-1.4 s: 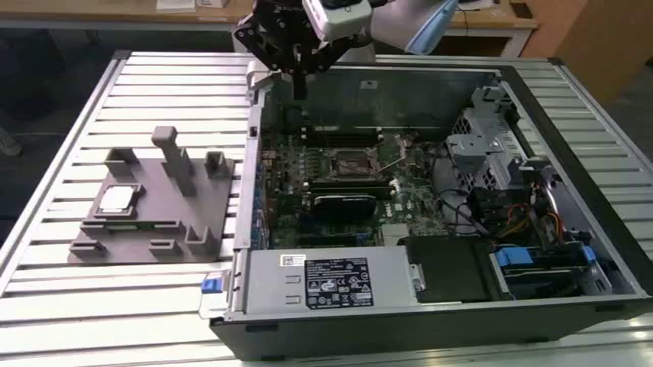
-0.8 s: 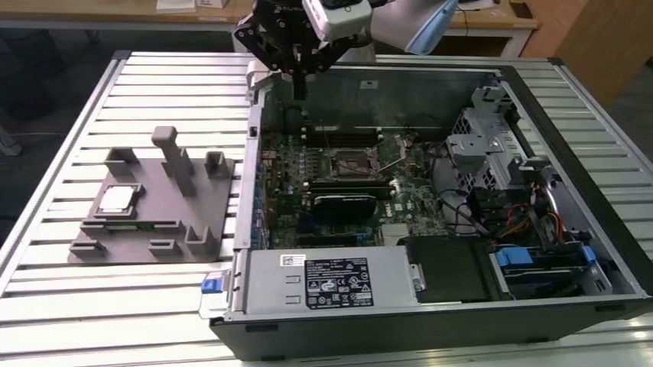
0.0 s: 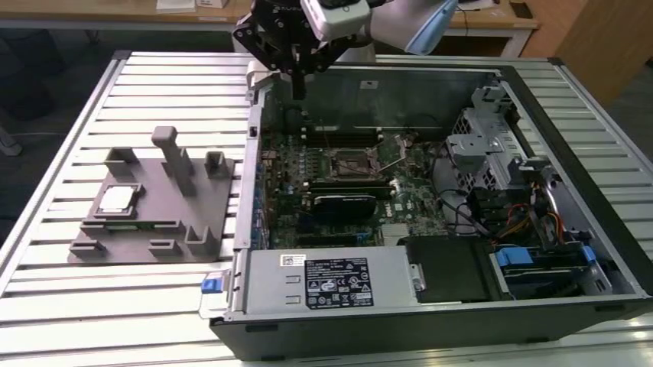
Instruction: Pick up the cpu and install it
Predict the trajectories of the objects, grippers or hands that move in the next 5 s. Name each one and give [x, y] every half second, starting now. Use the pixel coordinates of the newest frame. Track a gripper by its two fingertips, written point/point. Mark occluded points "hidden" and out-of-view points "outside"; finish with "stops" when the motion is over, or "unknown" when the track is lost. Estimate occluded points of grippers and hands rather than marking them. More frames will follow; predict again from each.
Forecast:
gripper: [300, 104]/[300, 104] [296, 104]/[296, 104] [293, 104]/[293, 104] [291, 104]/[290, 104] [287, 104]/[287, 104] [283, 104]/[283, 104] [280, 104]/[280, 104] [277, 104]/[276, 104] [274, 104]/[274, 104] [271, 104]/[270, 104] [267, 104]/[266, 104]

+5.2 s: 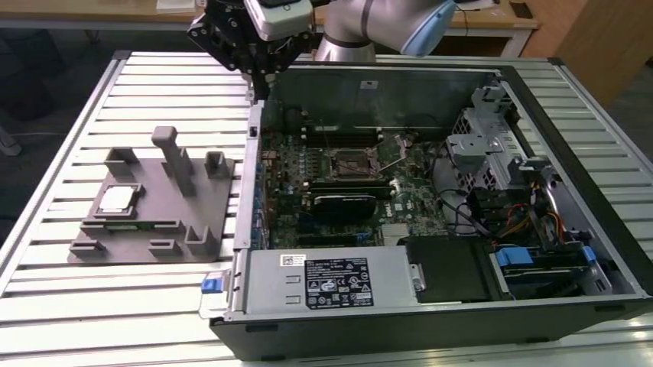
gripper: [265, 104]/[265, 104] [261, 104]/[261, 104] [257, 104]/[257, 104] [253, 104]/[253, 104] [249, 104]/[249, 104] [245, 104]/[244, 104] [240, 104]/[239, 104] [236, 104]/[235, 104] [232, 104]/[232, 104] [229, 104]/[228, 104] [226, 104]/[225, 104]

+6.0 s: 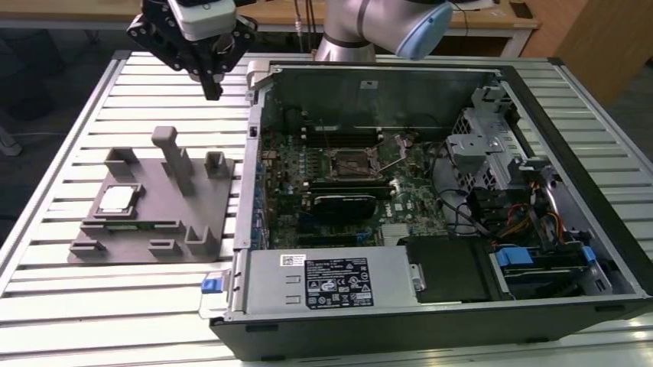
gripper: [218, 104]/[218, 104] [215, 104]/[214, 104] [212, 104]/[212, 104] [211, 104]/[210, 104] [210, 104]/[209, 104] [208, 104]/[208, 104] [206, 104]/[206, 104] [204, 104]/[203, 104] [198, 104]/[198, 104] [192, 104]/[191, 104] [184, 105]/[184, 105]

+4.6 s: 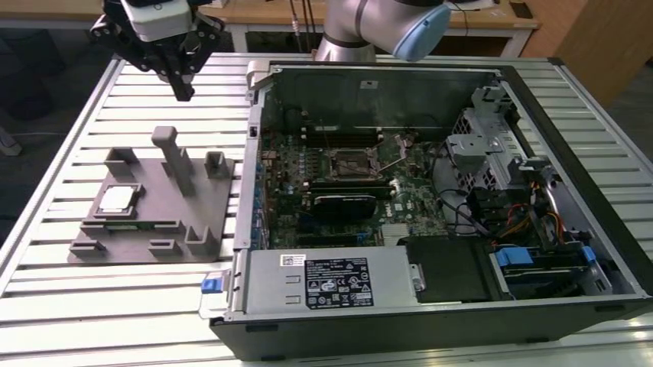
gripper: [190, 104]/[190, 104] [182, 105]/[182, 105] [173, 106]/[172, 106] [161, 106]/[161, 106] [151, 108]/[150, 108] [140, 109]/[140, 109] [130, 109]/[129, 109] [120, 111]/[120, 110] [116, 113]/[116, 113] [117, 117]/[117, 117] [118, 122]/[118, 122]

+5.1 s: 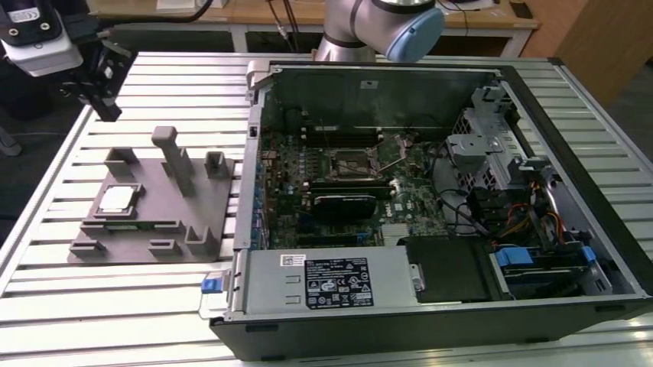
gripper: [118, 123]/[118, 123] [119, 127]/[118, 127] [116, 130]/[116, 130] [113, 134]/[112, 134] [110, 137]/[109, 137] [107, 141]/[107, 141] stops

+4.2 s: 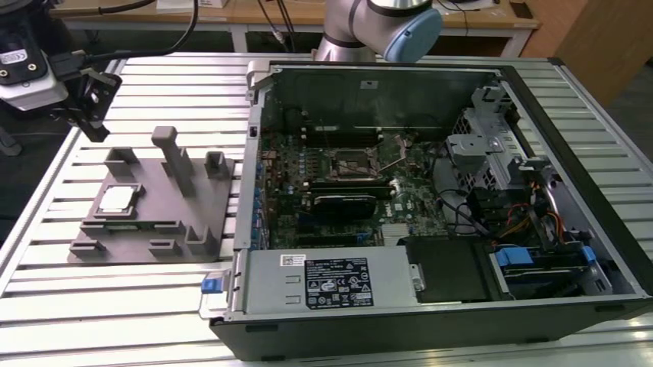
gripper: [106, 142]/[106, 142] [106, 144]/[106, 144] [106, 146]/[106, 146] [105, 148]/[104, 148] [103, 150]/[103, 150] [101, 151]/[101, 151] [98, 152]/[98, 152] [96, 153]/[96, 153] [97, 156]/[96, 156] stops

